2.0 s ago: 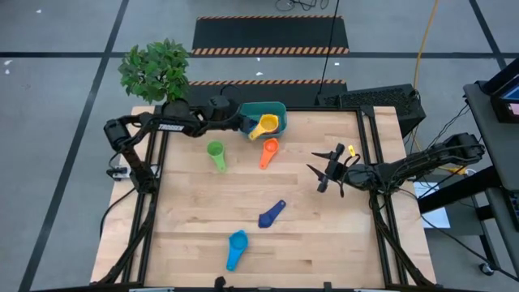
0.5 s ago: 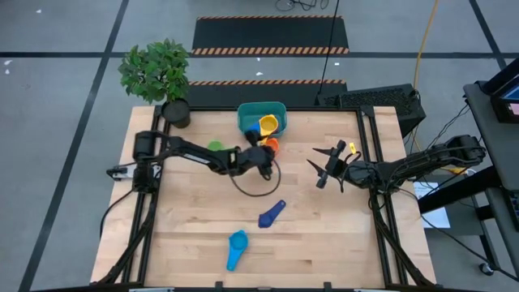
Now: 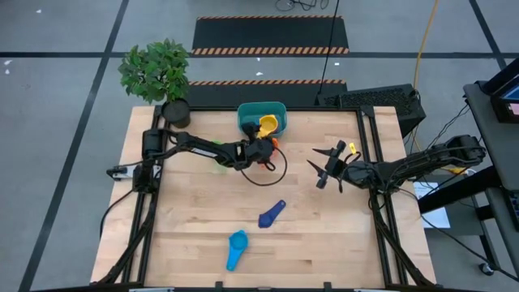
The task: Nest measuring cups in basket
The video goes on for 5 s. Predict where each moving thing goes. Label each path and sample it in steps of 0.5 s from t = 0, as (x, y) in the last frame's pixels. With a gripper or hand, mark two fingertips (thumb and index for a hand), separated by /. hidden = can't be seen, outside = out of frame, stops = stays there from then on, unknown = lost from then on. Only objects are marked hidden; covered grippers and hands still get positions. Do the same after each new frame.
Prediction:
robot's left gripper: (261, 125)/(266, 139) (256, 116)/(261, 130) (253, 124)/(259, 136) (248, 125)/(254, 138) (249, 124)/(255, 135) (251, 130)/(255, 142) (249, 123)/(253, 134) (248, 118)/(253, 127) (252, 123)/(256, 132) (255, 118)/(257, 130) (256, 116)/(258, 132)

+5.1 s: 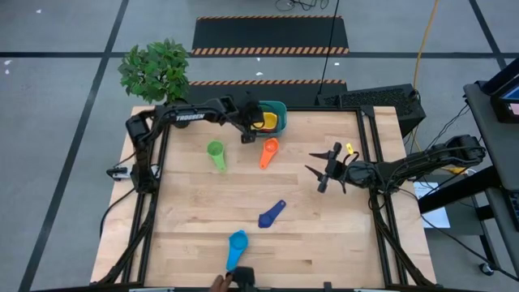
hand on the left: (234, 289)/(230, 275) (236, 288)/(231, 272) (238, 287)/(232, 269) (234, 278)/(232, 264) (236, 275)/(234, 263) (235, 276)/(233, 264) (235, 281)/(232, 270) (236, 286)/(234, 273) outside outside outside
robot's left gripper: (256, 116)/(257, 131) (258, 115)/(260, 130) (257, 114)/(259, 131) (256, 113)/(257, 131) (258, 116)/(257, 133) (256, 115)/(257, 129) (256, 118)/(256, 130) (260, 108)/(261, 119) (257, 113)/(258, 124) (252, 118)/(254, 128) (255, 120)/(256, 130)
robot's right gripper: (305, 165)/(309, 154) (305, 165)/(309, 154) (305, 165)/(309, 154) (305, 165)/(309, 154) (305, 164)/(309, 154) (305, 165)/(309, 154) (305, 165)/(309, 154) (305, 162)/(310, 152) (292, 127)/(296, 121) (276, 119)/(277, 118) (278, 111)/(278, 111)

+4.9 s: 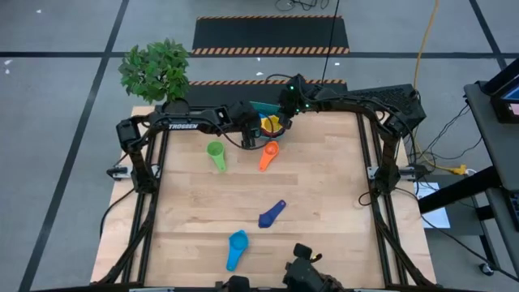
hand on the left: outside (231, 290)/(228, 280) (231, 288)/(228, 273) (231, 286)/(230, 270) (228, 284)/(225, 266) (228, 283)/(225, 264) (227, 282)/(225, 263) (228, 284)/(226, 267) (229, 289)/(226, 280) (225, 290)/(220, 280) (218, 289)/(213, 278)
robot's left gripper: (254, 119)/(256, 129) (255, 118)/(256, 129) (254, 116)/(255, 126) (255, 112)/(256, 122) (253, 109)/(254, 119) (248, 102)/(249, 112) (246, 103)/(248, 113) (253, 105)/(254, 115) (254, 117)/(254, 127) (243, 94)/(247, 104) (238, 94)/(243, 104)
robot's right gripper: (278, 111)/(278, 111) (277, 112)/(277, 112) (273, 119)/(273, 119) (271, 121)/(271, 121) (270, 122)/(270, 122) (271, 121)/(271, 121) (274, 121)/(274, 121) (273, 125)/(273, 125) (273, 119)/(273, 119) (285, 122)/(285, 122) (286, 143)/(286, 143)

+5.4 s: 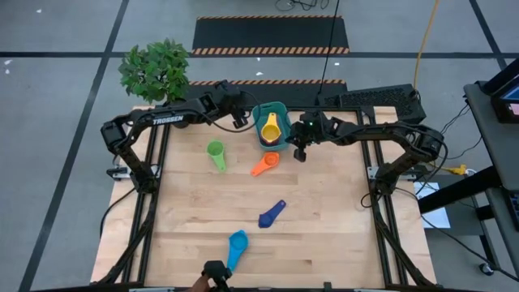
teal basket: (272, 127) (270, 125) (268, 123) (267, 121) (264, 121) (262, 121) stops
yellow measuring cup: (271, 129) (269, 128) (268, 127) (266, 126) (264, 125) stops
red measuring cup: (270, 135) (269, 133) (268, 132) (267, 131) (265, 130) (264, 129) stops
large blue measuring cup: (270, 133) (269, 132) (267, 130) (266, 129) (264, 128) stops
hand on the left: (213, 288)/(207, 276) (213, 288)/(207, 276) (213, 288)/(207, 276) (213, 288)/(208, 276) (212, 288)/(207, 275) (211, 287)/(206, 275) (207, 288)/(202, 276) (199, 289)/(192, 279) (189, 288)/(182, 277) (180, 286)/(174, 273) (195, 287)/(188, 277)
robot's left gripper: (240, 96)/(244, 105) (240, 95)/(244, 105) (241, 97)/(246, 106) (241, 97)/(246, 106) (239, 96)/(244, 106) (239, 97)/(243, 106) (238, 97)/(243, 107) (227, 106)/(232, 115) (217, 106)/(222, 115) (210, 104)/(216, 112) (224, 112)/(228, 121)
robot's right gripper: (285, 140)/(285, 140) (280, 149)/(280, 149) (286, 142)/(286, 142) (291, 120)/(291, 120) (285, 137)/(285, 137) (282, 132)/(282, 132) (282, 122)/(282, 122) (283, 124)/(283, 124) (280, 136)/(280, 136) (278, 142)/(278, 142) (276, 149)/(276, 149)

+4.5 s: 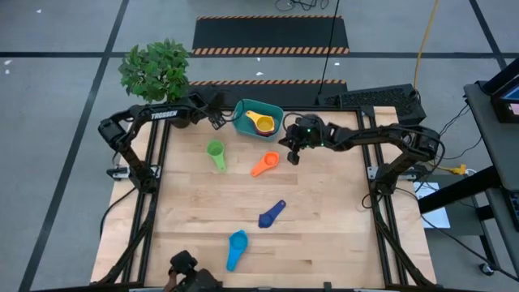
hand on the left: (180, 286)/(174, 273) (195, 287)/(188, 277) outside outside outside outside outside outside outside outside outside
robot's left gripper: (210, 104)/(216, 112) (224, 112)/(228, 121) (239, 125)/(242, 134) (233, 139)/(235, 149) (236, 151)/(237, 161) (248, 145)/(247, 156) (244, 133)/(245, 143) (240, 124)/(243, 134) (239, 121)/(242, 131) (233, 134)/(237, 144) (223, 194)/(226, 204)
robot's right gripper: (278, 142)/(278, 142) (276, 149)/(276, 149) (276, 155)/(277, 155) (285, 150)/(285, 150) (285, 141)/(285, 141) (279, 140)/(279, 140) (274, 138)/(274, 138) (274, 139)/(274, 139) (274, 143)/(274, 143) (288, 137)/(288, 137) (285, 150)/(285, 150)

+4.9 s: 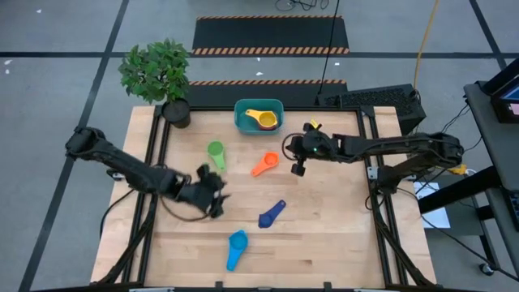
robot's left gripper: (228, 184)/(231, 194) (207, 205)/(211, 215) (199, 183)/(207, 190) (197, 174)/(206, 177) (204, 167)/(213, 167) (213, 163)/(221, 162) (215, 163)/(222, 164) (218, 164)/(222, 165) (213, 160)/(215, 160) (209, 153)/(209, 153) (216, 163)/(216, 163)
robot's right gripper: (286, 147)/(286, 147) (284, 163)/(284, 163) (284, 186)/(284, 186) (287, 167)/(287, 167) (285, 150)/(285, 150) stops

